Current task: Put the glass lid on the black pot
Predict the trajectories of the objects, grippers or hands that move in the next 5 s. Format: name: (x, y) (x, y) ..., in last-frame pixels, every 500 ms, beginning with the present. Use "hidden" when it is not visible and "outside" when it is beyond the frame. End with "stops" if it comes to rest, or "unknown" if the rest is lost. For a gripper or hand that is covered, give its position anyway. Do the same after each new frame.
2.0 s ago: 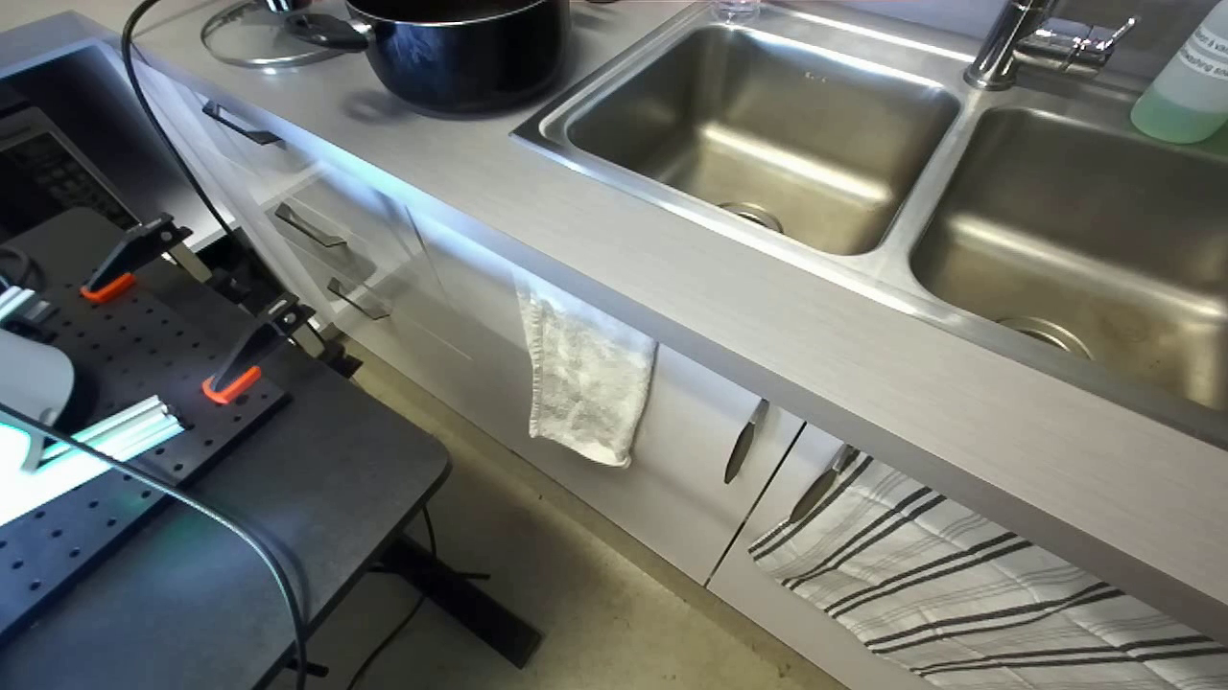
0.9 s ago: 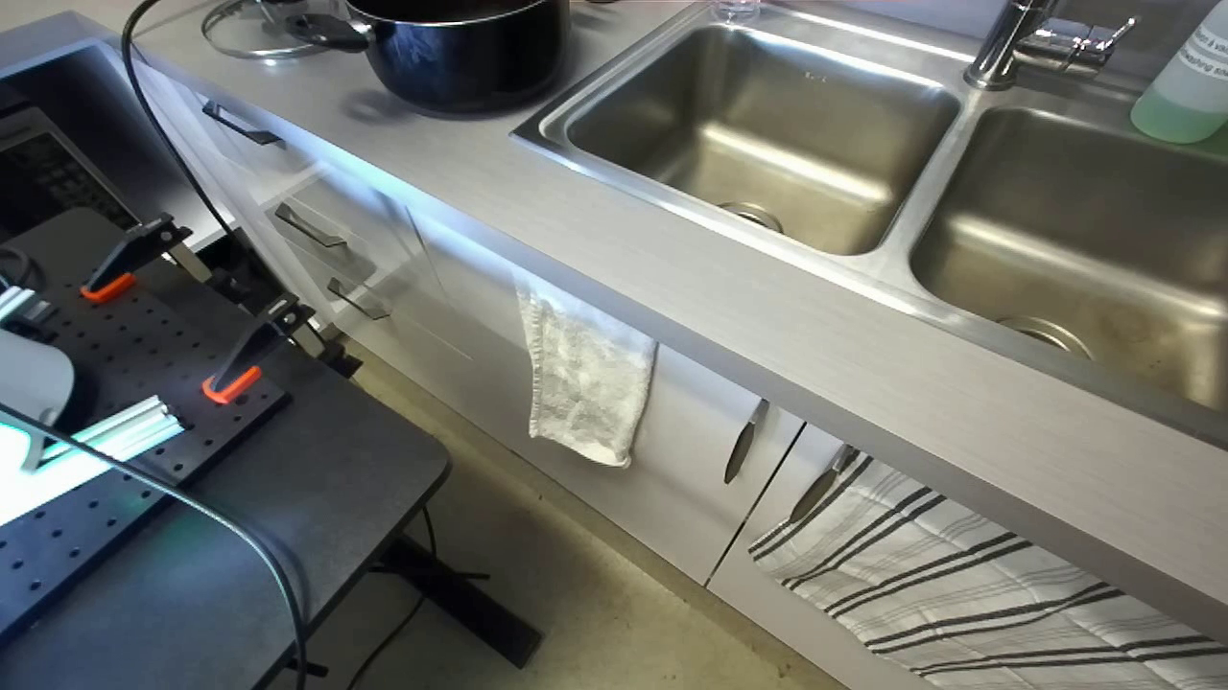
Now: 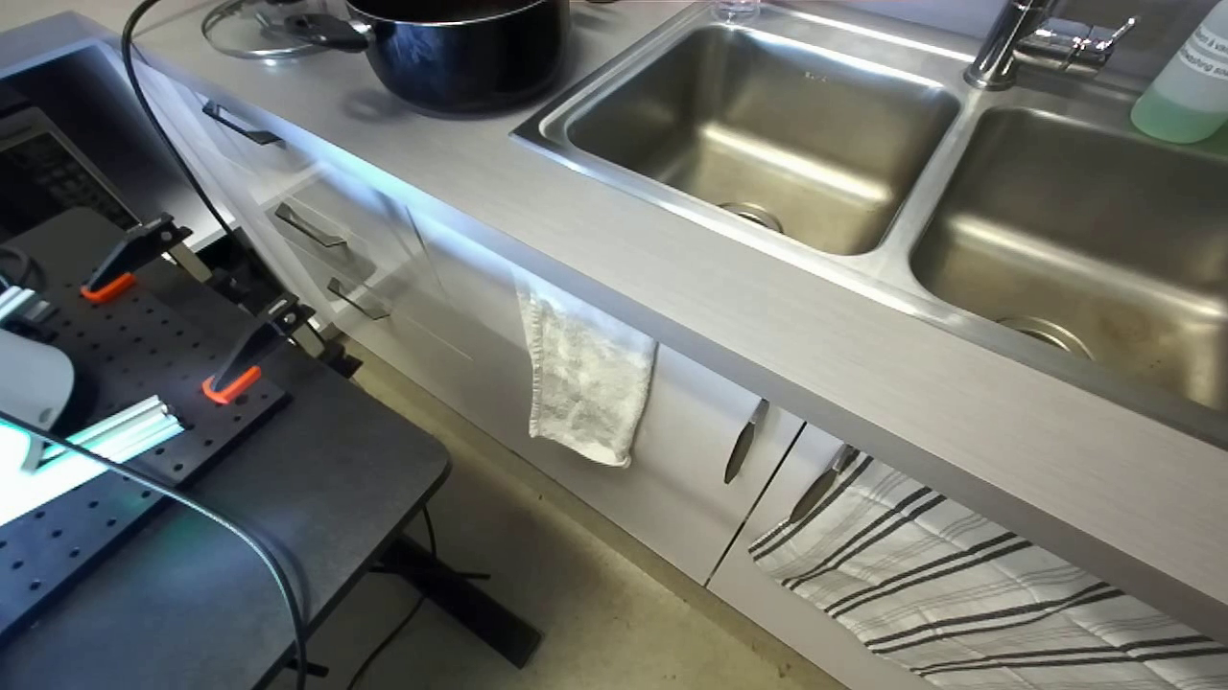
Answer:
glass lid: (280, 21) (280, 21) (276, 21) (276, 21) (267, 19) (230, 4) hidden hidden hidden hidden hidden

